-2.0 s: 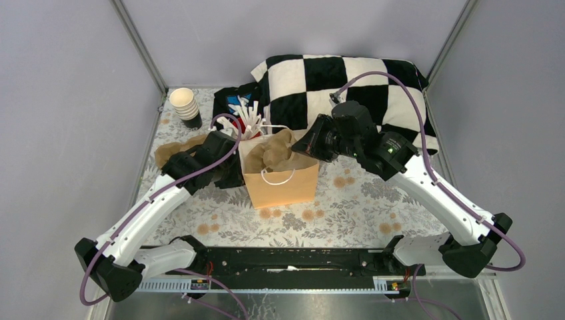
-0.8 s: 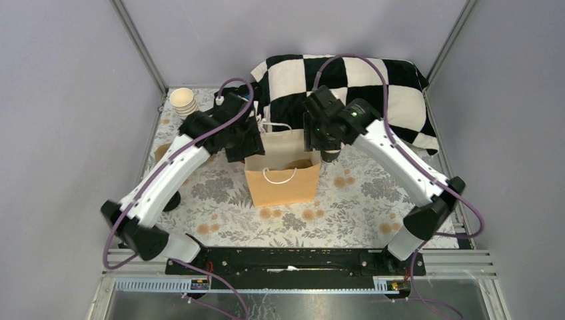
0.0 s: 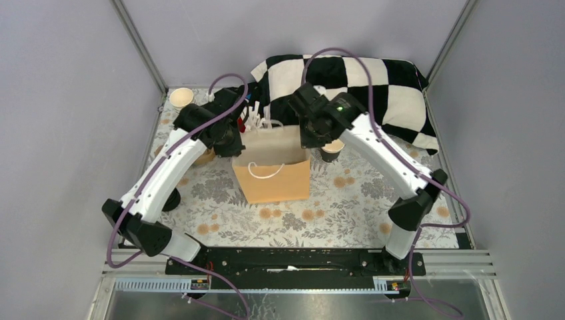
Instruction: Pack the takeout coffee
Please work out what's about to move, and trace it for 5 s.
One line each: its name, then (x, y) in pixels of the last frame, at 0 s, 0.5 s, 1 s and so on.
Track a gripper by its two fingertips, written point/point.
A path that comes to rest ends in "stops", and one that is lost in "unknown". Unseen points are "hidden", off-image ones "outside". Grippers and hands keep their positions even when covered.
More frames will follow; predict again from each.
black cup lid: (165, 195) (165, 195) (165, 195) (165, 195) (165, 195) (165, 195) (165, 195) (165, 195) (195, 163) (235, 120) (264, 89)
robot's left gripper: (235, 154)/(236, 153) (210, 135)/(234, 126) (162, 166)/(186, 150) (147, 200)/(165, 182) (147, 213)/(157, 197) (154, 212)/(160, 200) (155, 209)/(158, 203) (157, 206)/(157, 205) (157, 178)/(157, 177) (227, 84)/(227, 83) (275, 90)/(274, 90)
robot's right gripper: (309, 145)/(309, 145) (289, 132)/(312, 129) (343, 135)/(373, 128) (332, 170)/(358, 163) (330, 172)/(356, 164) (330, 172)/(356, 164) (330, 172)/(356, 164) (330, 173)/(355, 164) (328, 167)/(354, 157) (304, 124)/(329, 114) (279, 96)/(285, 92)

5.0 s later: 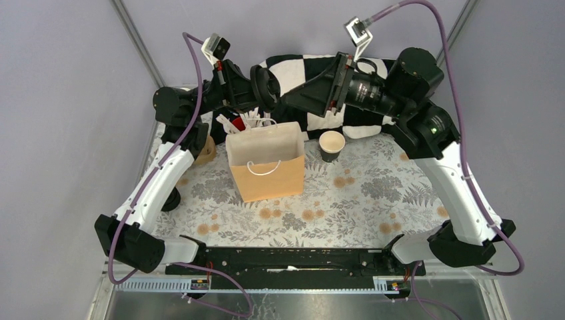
brown paper bag: (266, 162) (266, 162) (262, 163) (241, 167) (233, 170) stops
black paper coffee cup: (331, 146) (331, 146) (331, 146) hidden hidden hidden hidden (322, 178) (319, 184) stops
black cup lid: (264, 88) (270, 91) (272, 99) (275, 100) (279, 100) (281, 100) (284, 101) (293, 103) (302, 106) (295, 103) (296, 103)
robot's left gripper: (274, 89)/(273, 89) (278, 93)/(278, 92) (278, 101)/(278, 100) (280, 101)/(280, 100) (283, 102)/(283, 102) (284, 101)/(284, 101) (286, 104)/(285, 103) (295, 107)/(295, 106) (306, 110)/(306, 109) (301, 104)/(300, 104) (302, 105)/(302, 105)
robot's right gripper: (282, 97)/(289, 91) (338, 86)/(352, 99) (316, 148)/(327, 161) (277, 163)/(287, 173) (289, 152)/(305, 158) (338, 135)/(354, 138) (344, 151)/(347, 151) (334, 178)/(334, 178) (325, 173)/(343, 172) (317, 105)/(325, 103) (296, 97)/(303, 99)

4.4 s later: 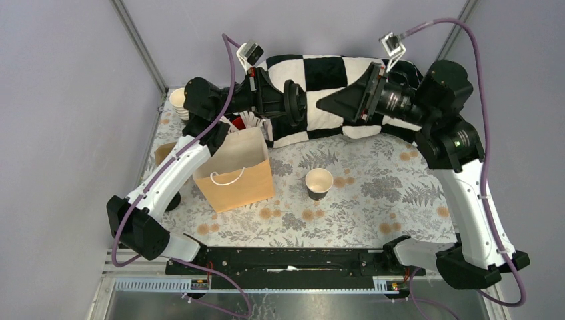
black cup lid: (295, 103) (296, 103) (297, 104) (298, 104) (298, 104) (297, 104) (324, 125) (325, 162) (320, 178) stops
robot's left gripper: (301, 104)/(301, 104) (302, 105)/(302, 105) (302, 106)/(302, 105) (302, 106)/(302, 106) (302, 106)/(302, 106) (302, 106)/(302, 106) (260, 105)/(265, 95) stops
robot's right gripper: (317, 102)/(323, 100) (296, 98)/(303, 99) (298, 100)/(307, 100) (301, 102)/(309, 101) (295, 103)/(303, 103) (294, 102)/(301, 103) (324, 117)/(343, 120) (313, 178)/(333, 171) (311, 179)/(330, 172) stops

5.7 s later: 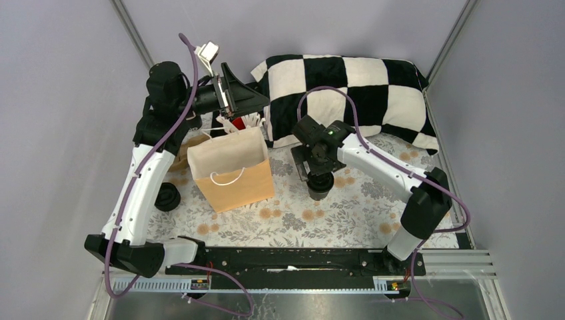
robot's left gripper: (263, 105)/(269, 99) (317, 140)/(329, 140) (313, 180)/(316, 180) (305, 175)/(307, 175) (305, 177)/(306, 177) (304, 179)/(306, 179) (305, 179)/(307, 179) (307, 180)/(309, 180) (308, 182)/(310, 181) stops
robot's right gripper: (307, 179)/(332, 170) (349, 163)/(368, 171) (339, 171)/(347, 176) (336, 171)/(343, 176) (334, 174)/(340, 178) (332, 175)/(338, 179) (332, 178)/(336, 180) (334, 180)/(341, 183) (336, 183)/(338, 183) stops

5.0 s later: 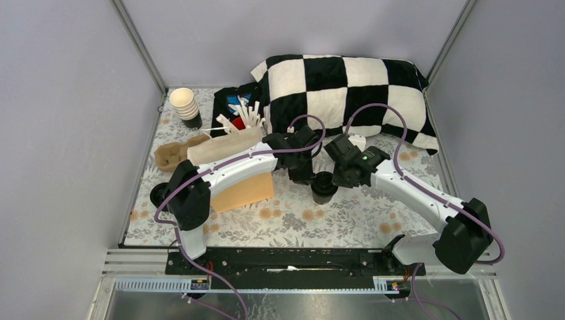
robot's right gripper: (339, 184)/(341, 185) (338, 186)/(339, 186) (331, 181)/(336, 182) (329, 180)/(336, 181) (330, 183)/(340, 184) (322, 174)/(336, 180) (318, 175)/(330, 182) (320, 177)/(329, 188) (320, 175)/(331, 186) (326, 187)/(340, 196) (324, 190)/(331, 202)

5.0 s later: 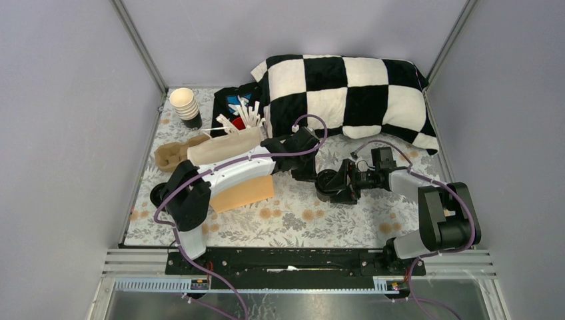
robot's left gripper: (313, 184)/(314, 184) (314, 184)/(316, 184) (312, 182)/(314, 182) (314, 182)/(316, 182) (315, 183)/(316, 183) (319, 181)/(320, 181) (316, 184)/(321, 184) (317, 179)/(324, 180) (309, 177)/(324, 179) (305, 173)/(318, 174) (305, 180)/(317, 181)
robot's right gripper: (323, 190)/(331, 201) (324, 190)/(330, 203) (321, 187)/(329, 198) (326, 183)/(334, 194) (328, 185)/(334, 195) (330, 180)/(343, 192) (340, 174)/(360, 182) (342, 173)/(363, 179) (343, 170)/(365, 173) (338, 174)/(360, 176) (322, 178)/(343, 177)

